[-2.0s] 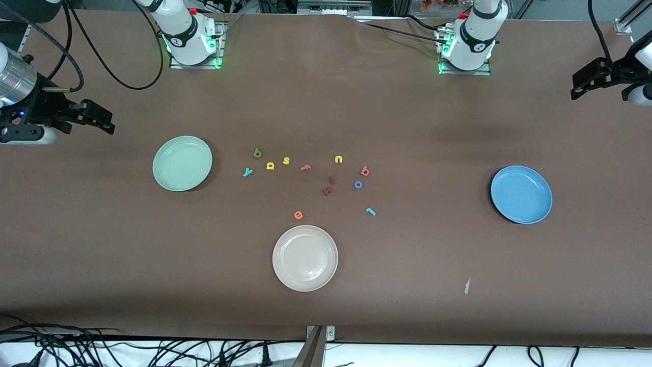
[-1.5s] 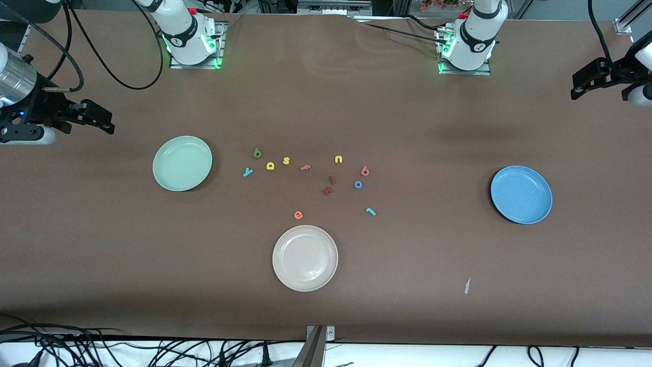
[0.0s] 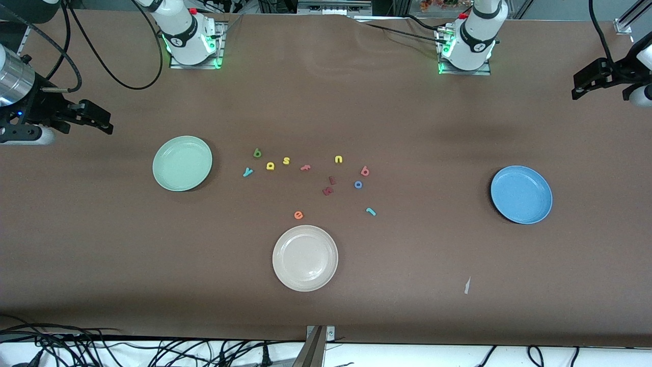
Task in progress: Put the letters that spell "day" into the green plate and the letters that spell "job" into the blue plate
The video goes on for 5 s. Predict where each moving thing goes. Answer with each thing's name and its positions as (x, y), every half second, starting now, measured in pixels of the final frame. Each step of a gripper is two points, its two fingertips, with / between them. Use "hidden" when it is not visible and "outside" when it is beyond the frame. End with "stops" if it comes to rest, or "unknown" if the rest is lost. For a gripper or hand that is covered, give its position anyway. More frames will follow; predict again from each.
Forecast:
robot's right gripper: (70, 130)/(110, 130) (70, 130)/(110, 130) (70, 130)/(110, 130) (70, 130)/(110, 130) (70, 130)/(110, 130) (70, 130)/(110, 130) (70, 130)/(109, 130) (70, 130)/(109, 130) (69, 130)/(109, 130) (71, 130)/(110, 130) (131, 139)/(168, 136)

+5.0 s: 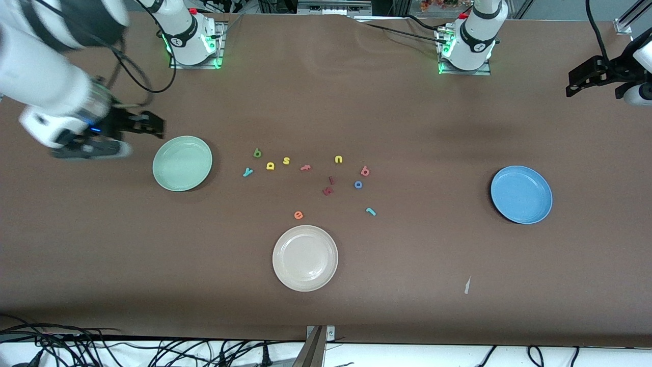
teal letter y: (248, 172) (248, 172) (248, 172) (248, 172) (248, 172) hidden hidden hidden (195, 172) stops
robot's left gripper: (567, 93)/(613, 94) (548, 90)/(594, 94) (511, 98)/(554, 107) (465, 127)/(500, 138) (416, 137)/(445, 150) (382, 158)/(407, 172) (357, 163)/(381, 175) (352, 166)/(375, 177) (355, 167)/(378, 177) (354, 165)/(372, 174) (360, 168)/(368, 172)
robot's right gripper: (121, 137)/(159, 135) (203, 163)/(234, 164) (227, 158)/(253, 166) (238, 156)/(260, 165) (241, 166)/(255, 172) (241, 170)/(247, 173) (196, 169)/(204, 171) (185, 166)/(203, 170) (219, 151)/(243, 162) (244, 146)/(263, 157) (254, 153)/(262, 158)

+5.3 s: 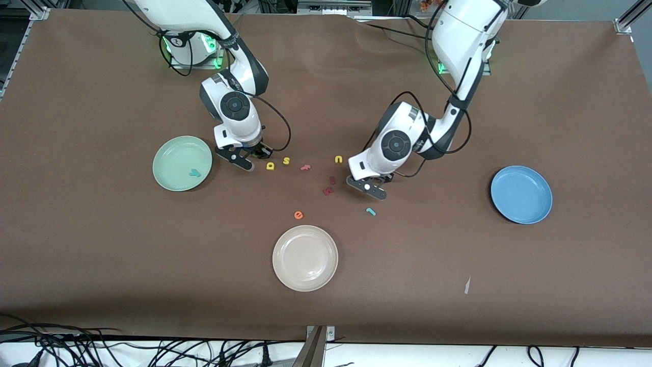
yellow letter a: (270, 166) (270, 166) (270, 166) (270, 166) hidden hidden hidden hidden (186, 162) stops
robot's left gripper: (364, 172)/(372, 175) (422, 181)/(431, 184) (481, 182)/(489, 187) (518, 169)/(526, 174) (510, 167)/(528, 180) (441, 173)/(458, 183) (375, 172)/(392, 180) (347, 167)/(365, 173) (346, 174)/(364, 179) stops
robot's right gripper: (252, 153)/(259, 156) (201, 159)/(209, 161) (170, 158)/(192, 163) (219, 151)/(243, 161) (249, 155)/(266, 171) (262, 160)/(275, 174) (266, 164)/(272, 170) (219, 161)/(227, 165) (167, 151)/(183, 157) (156, 137)/(184, 144) (117, 113)/(153, 115)

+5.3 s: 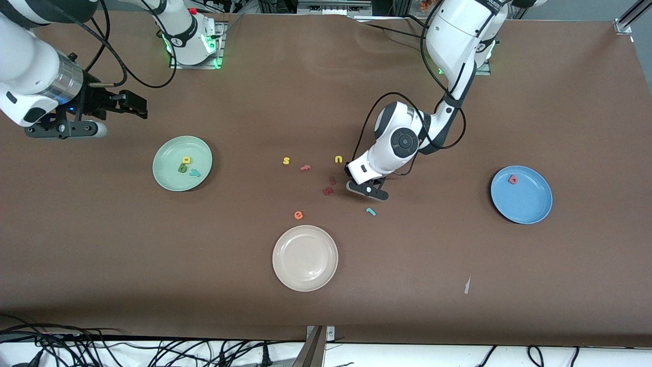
robot's left gripper: (353, 178)/(357, 180) (352, 179)/(359, 181) (346, 183)/(367, 192) (346, 181)/(365, 191) (348, 181)/(366, 191) (342, 176)/(361, 186) (350, 182)/(360, 187) (355, 187)/(362, 190) (420, 208)/(427, 212) (461, 196)/(467, 200) (498, 184)/(505, 189)
robot's right gripper: (107, 115)/(144, 114) (84, 130)/(123, 127) (77, 122)/(117, 120) (73, 122)/(113, 121) (68, 119)/(108, 119) stops

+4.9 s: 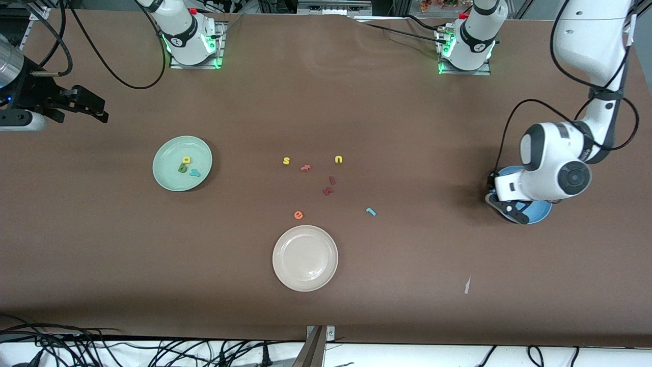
robot's left gripper: (490, 186)/(497, 191) (504, 179)/(513, 186) (480, 177)/(496, 190) (412, 181)/(428, 193) (376, 185)/(392, 195) (360, 192)/(376, 202) (363, 195)/(378, 206) (363, 201)/(378, 212) stops

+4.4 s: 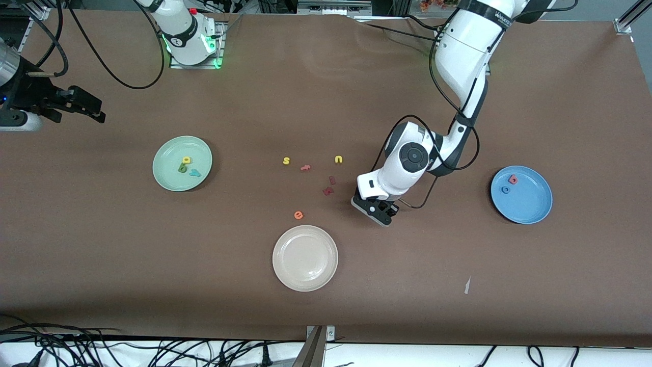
robot's left gripper: (361, 202)/(375, 213) (362, 203)/(377, 214) (364, 205)/(376, 214) (366, 208)/(374, 213) (399, 206)/(408, 212) (468, 193)/(477, 199) (518, 184)/(527, 191) (520, 176)/(534, 187) (528, 174)/(553, 192) (545, 136)/(581, 150) (535, 101)/(577, 108)

